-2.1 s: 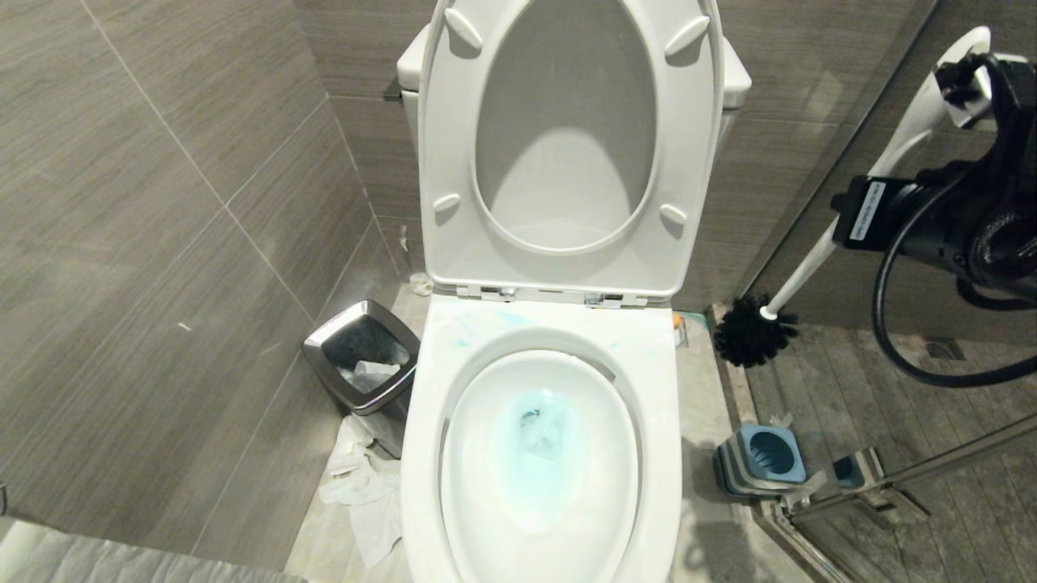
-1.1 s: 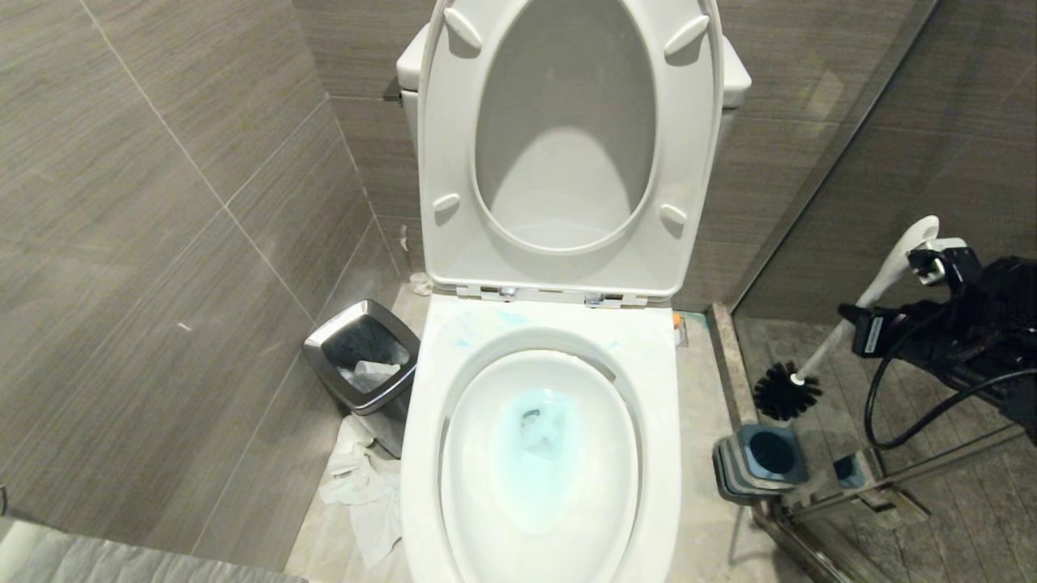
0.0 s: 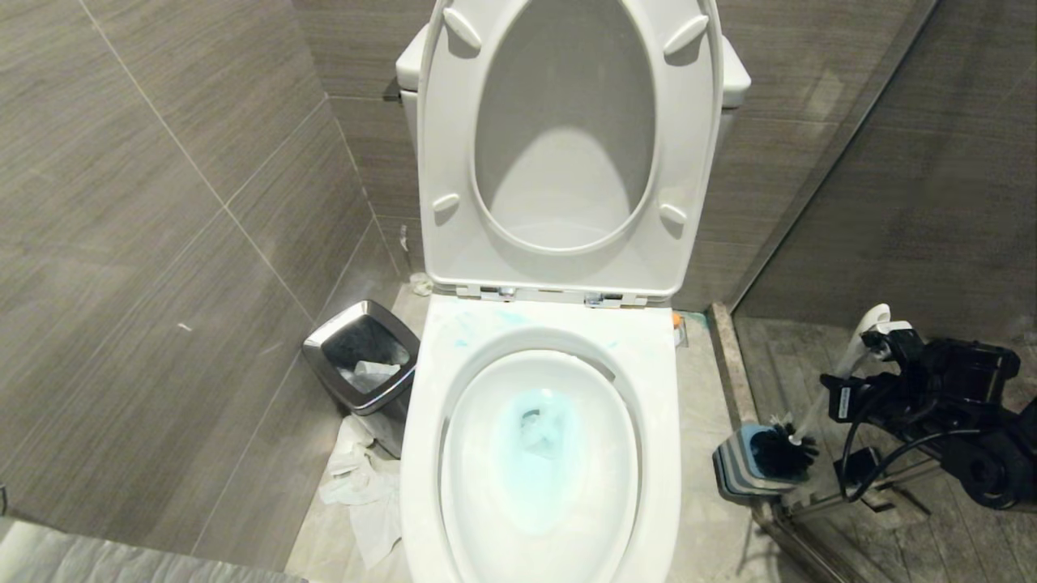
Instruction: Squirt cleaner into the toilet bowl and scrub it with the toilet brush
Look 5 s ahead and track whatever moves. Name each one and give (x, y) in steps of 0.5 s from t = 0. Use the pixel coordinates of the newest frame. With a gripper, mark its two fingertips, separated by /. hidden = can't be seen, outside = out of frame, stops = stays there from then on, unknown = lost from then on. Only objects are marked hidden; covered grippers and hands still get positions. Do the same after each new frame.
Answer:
white toilet brush with black bristles: (823, 392) (815, 399) (808, 407) (809, 412) stops
robot's right gripper: (824, 364)/(834, 363) (823, 373)/(832, 373) (816, 400)/(824, 399) (819, 417)/(821, 417) (808, 432)/(847, 427) (835, 455)/(895, 444) (961, 377)/(964, 376) outside outside stops

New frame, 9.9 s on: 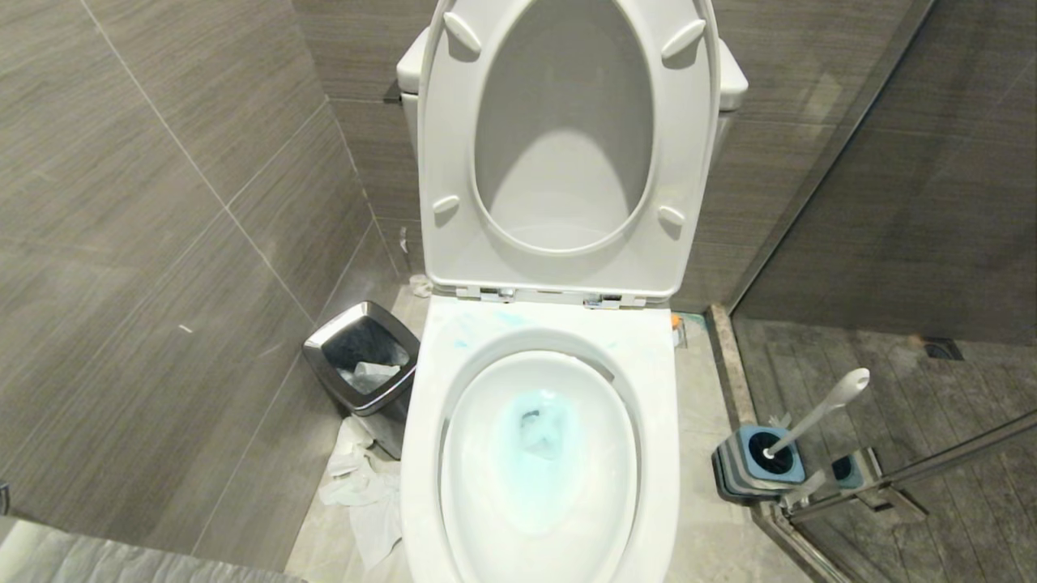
white toilet brush with black bristles: (812, 418) (828, 407) (852, 395) (864, 388) (875, 382) stops
robot's left gripper: outside outside outside outside outside outside (15, 377)/(18, 378) (113, 206)/(116, 207) (157, 142)/(160, 142) outside (181, 30)/(184, 30)

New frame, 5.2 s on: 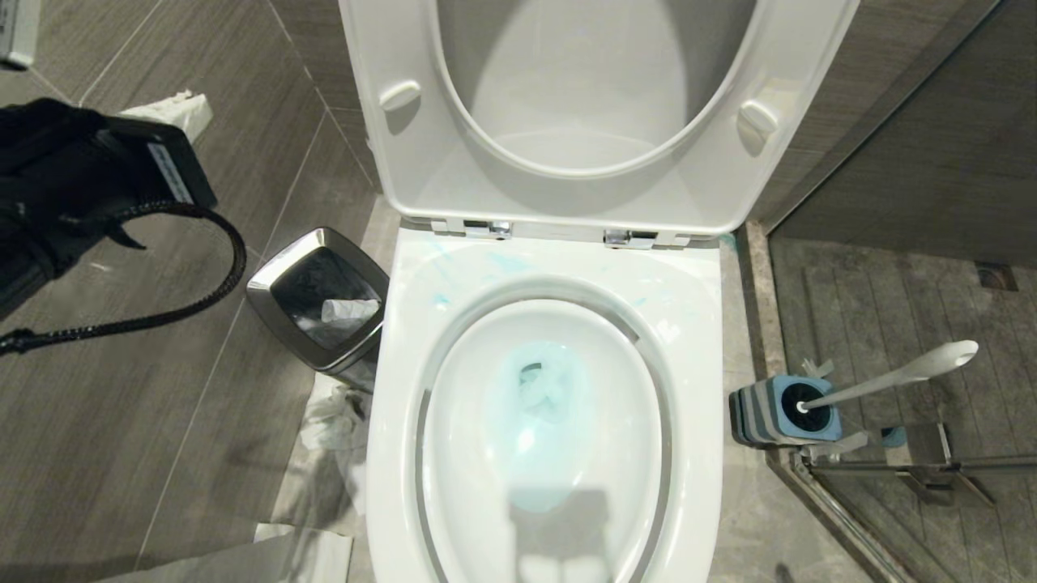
robot's left gripper: (202, 97)/(205, 97) (175, 115)/(179, 115) outside outside outside outside outside outside outside outside outside

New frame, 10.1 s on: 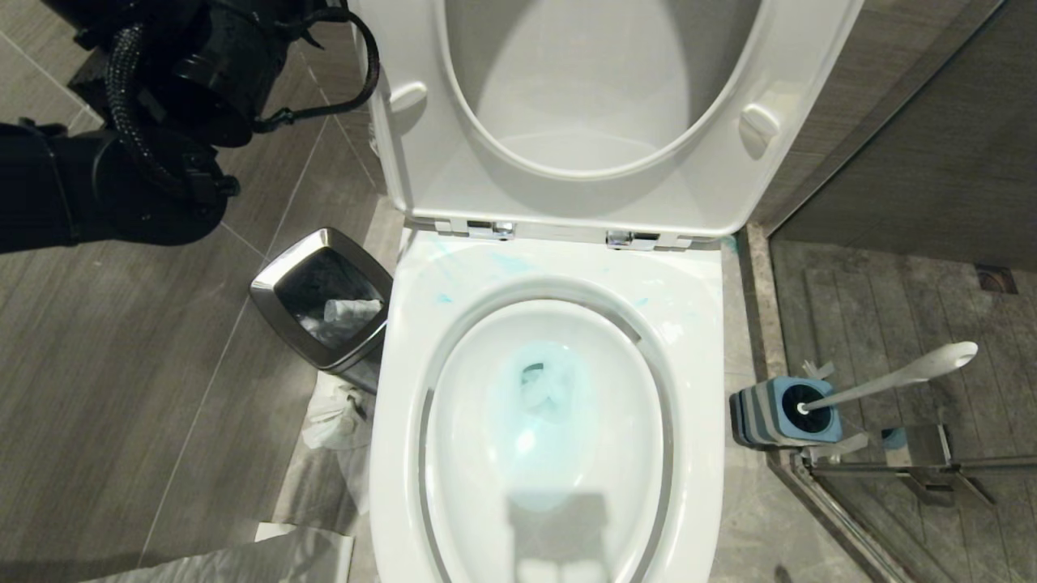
robot's left gripper: outside outside outside (413, 0)/(416, 1) outside outside outside outside outside stops

